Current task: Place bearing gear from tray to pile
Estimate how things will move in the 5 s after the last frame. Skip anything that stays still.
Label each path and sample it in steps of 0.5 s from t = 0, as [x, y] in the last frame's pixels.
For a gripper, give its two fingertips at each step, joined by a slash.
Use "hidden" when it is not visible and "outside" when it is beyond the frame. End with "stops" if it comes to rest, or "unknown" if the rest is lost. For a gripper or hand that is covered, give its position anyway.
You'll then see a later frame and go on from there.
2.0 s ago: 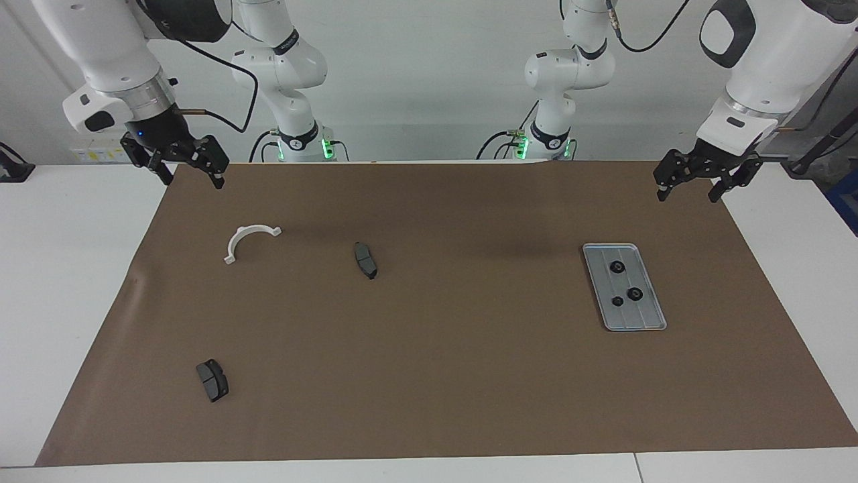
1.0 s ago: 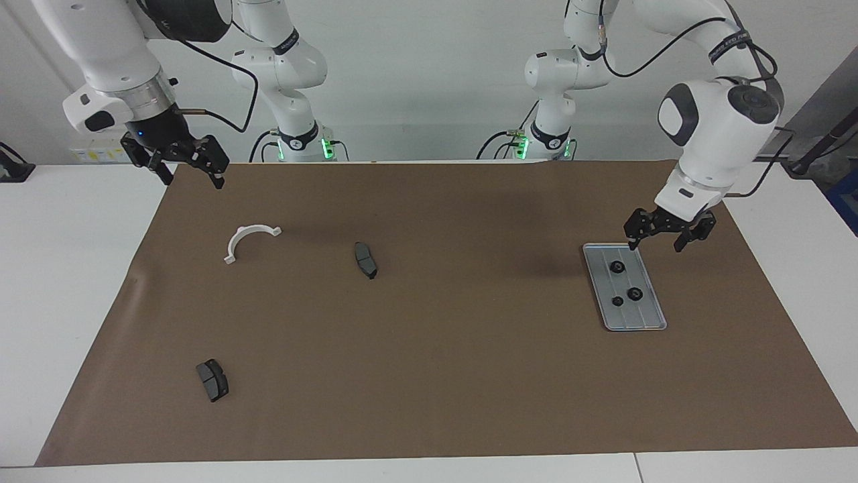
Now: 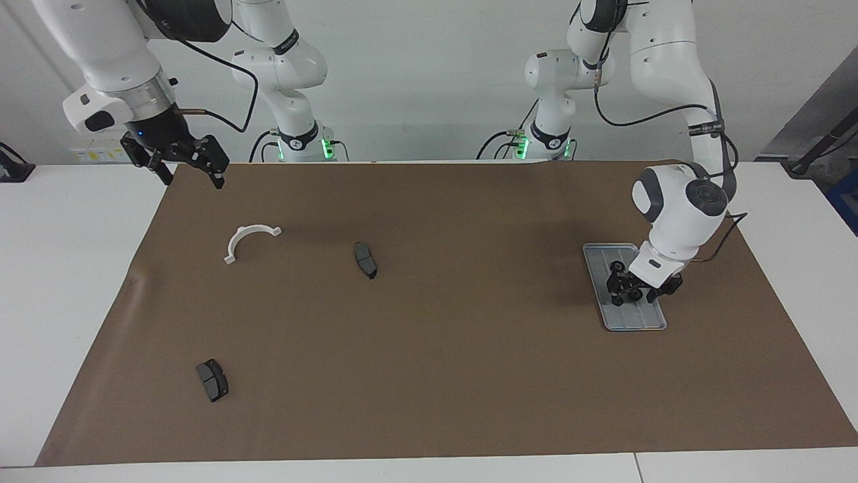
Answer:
small black bearing gear: [617, 301] [617, 301] [617, 301] [617, 301] [617, 301] [570, 297] [490, 288] [448, 282] [430, 279] stops
robot's left gripper: [616, 301]/[649, 301] [612, 301]/[641, 302] [615, 305]/[633, 305] [617, 306]/[628, 306] [618, 306]/[628, 307] [572, 303]/[582, 302] [472, 285]/[482, 285] [432, 275]/[446, 276] [448, 283]/[483, 282] [594, 301]/[626, 293] [630, 297]/[657, 289]
robot's right gripper: [170, 181]/[218, 185] [170, 181]/[218, 185] [170, 181]/[218, 185] [170, 181]/[218, 185] [170, 181]/[218, 185] [170, 181]/[218, 185] [171, 181]/[218, 185] [192, 200]/[240, 201] [268, 242]/[313, 245] [354, 261]/[395, 264] [406, 273]/[443, 275]

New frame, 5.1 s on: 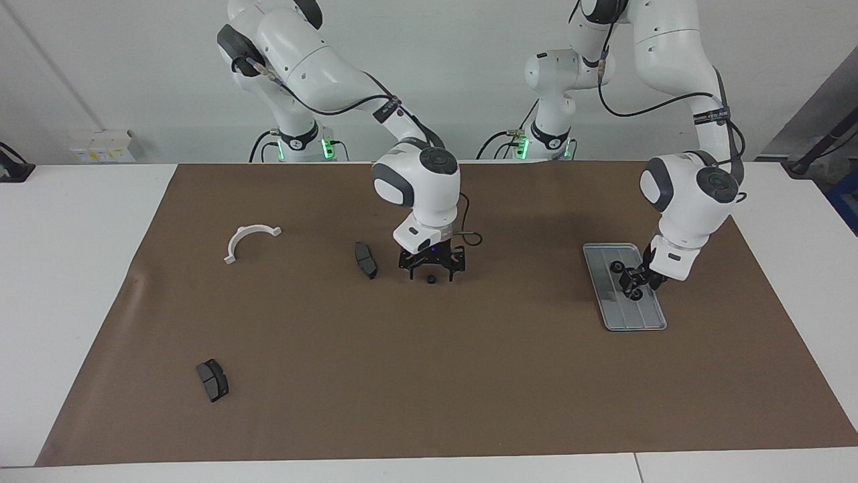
small black bearing gear: [430, 279] [430, 279] [430, 279] [433, 279] [425, 279] [330, 287] [261, 307] [272, 345] [276, 353] stops
black bearing gear: [634, 293] [634, 293] [634, 293] [634, 293] [639, 295] [551, 289] [471, 275] [444, 280] stops
robot's left gripper: [628, 296]/[653, 289] [624, 297]/[646, 291] [625, 296]/[642, 291] [627, 296]/[639, 292] [632, 296]/[644, 293] [549, 292]/[563, 291] [463, 274]/[477, 275] [434, 275]/[451, 278] [451, 271]/[488, 273] [570, 277]/[606, 271] [603, 270]/[635, 261]
robot's right gripper: [413, 278]/[448, 280] [416, 276]/[450, 277] [421, 278]/[445, 279] [429, 280]/[438, 280] [427, 280]/[437, 281] [325, 284]/[336, 285] [258, 307]/[268, 307] [268, 343]/[278, 343] [271, 351]/[281, 352] [257, 334]/[297, 334] [354, 277]/[395, 277]

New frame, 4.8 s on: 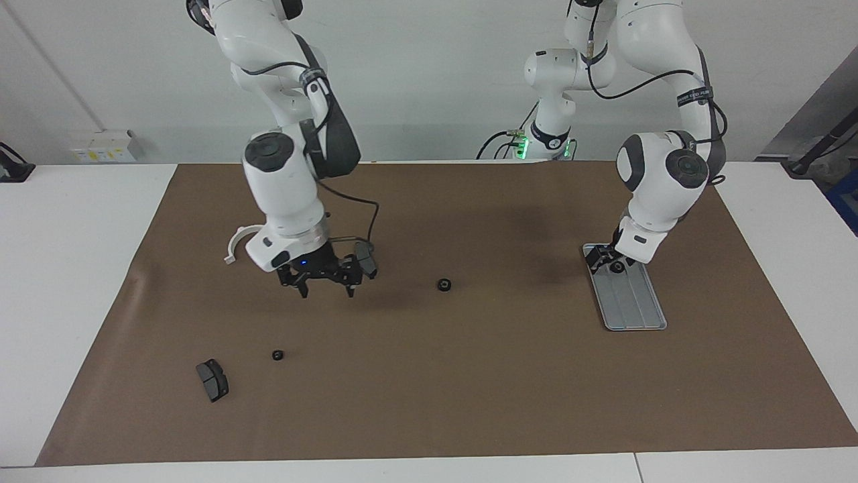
black bearing gear: [444, 284] [444, 284] [444, 284] [444, 284] [444, 284] [443, 285] [438, 287] [370, 290] [272, 298] [248, 317] [244, 322]
black bearing gear: [617, 267] [617, 267] [617, 267] [617, 267] [617, 267] [617, 269] [617, 270] [622, 278] [568, 282] [480, 275] [449, 282]
robot's left gripper: [594, 273]/[628, 265] [609, 269]/[639, 259] [607, 269]/[630, 261] [609, 269]/[626, 263] [611, 269]/[624, 264] [612, 269]/[623, 266] [612, 270]/[623, 267] [617, 279]/[629, 276] [562, 282]/[574, 279] [474, 274]/[487, 274] [434, 274]/[456, 276]
robot's right gripper: [303, 297]/[345, 296] [393, 266]/[433, 265] [424, 280]/[460, 280] [431, 286]/[459, 285] [435, 286]/[459, 285] [439, 287]/[453, 286] [431, 289]/[445, 289] [360, 289]/[376, 291] [264, 299]/[281, 298] [241, 317]/[256, 316] [233, 323]/[252, 321]

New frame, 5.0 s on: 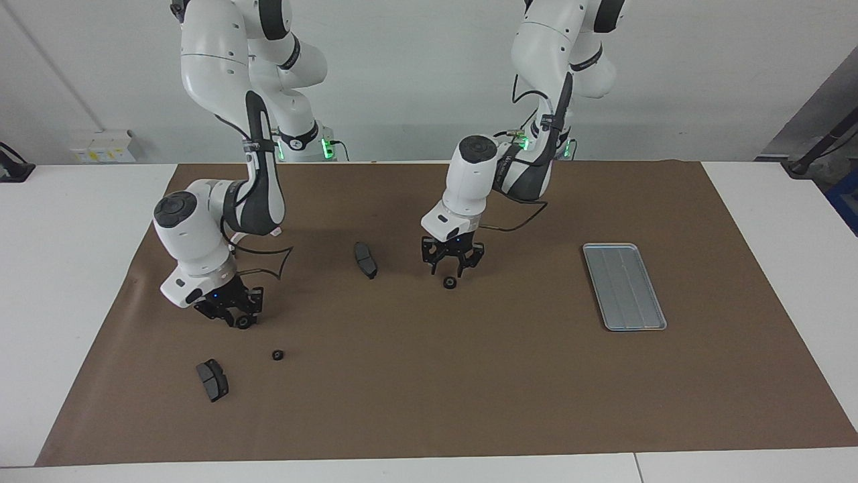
black bearing gear: [449, 282] [449, 282] [449, 282] [449, 282] [449, 282] [449, 282] [449, 282] [449, 282] [449, 282] [446, 284] [412, 288]
robot's left gripper: [434, 274]/[456, 276] [495, 263]/[535, 262] [633, 241]/[673, 234] [642, 220]/[684, 214] [637, 223]/[680, 219] [636, 226]/[679, 222] [639, 229]/[682, 225] [641, 231]/[684, 228] stops
robot's right gripper: [233, 323]/[252, 321] [237, 310]/[277, 305] [336, 283]/[376, 283] [413, 277]/[450, 282] [431, 287]/[466, 289] [431, 280]/[466, 282] [432, 279]/[466, 281] [435, 281]/[465, 283] [437, 284]/[465, 285] [443, 287]/[456, 287] [401, 292]/[415, 293]

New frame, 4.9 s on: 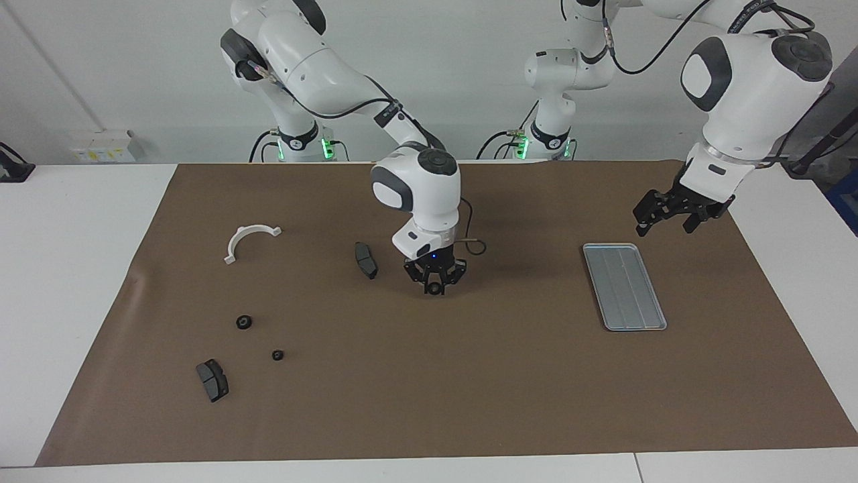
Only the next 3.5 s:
black bearing gear: [434, 288] [356, 287] [290, 286] stops
robot's right gripper: [425, 292]/[440, 293] [314, 286]/[331, 287] [277, 291]/[293, 290] [282, 290]/[296, 289] [268, 292]/[301, 290] [215, 275]/[259, 278] [164, 210]/[211, 217] [157, 193]/[204, 200]

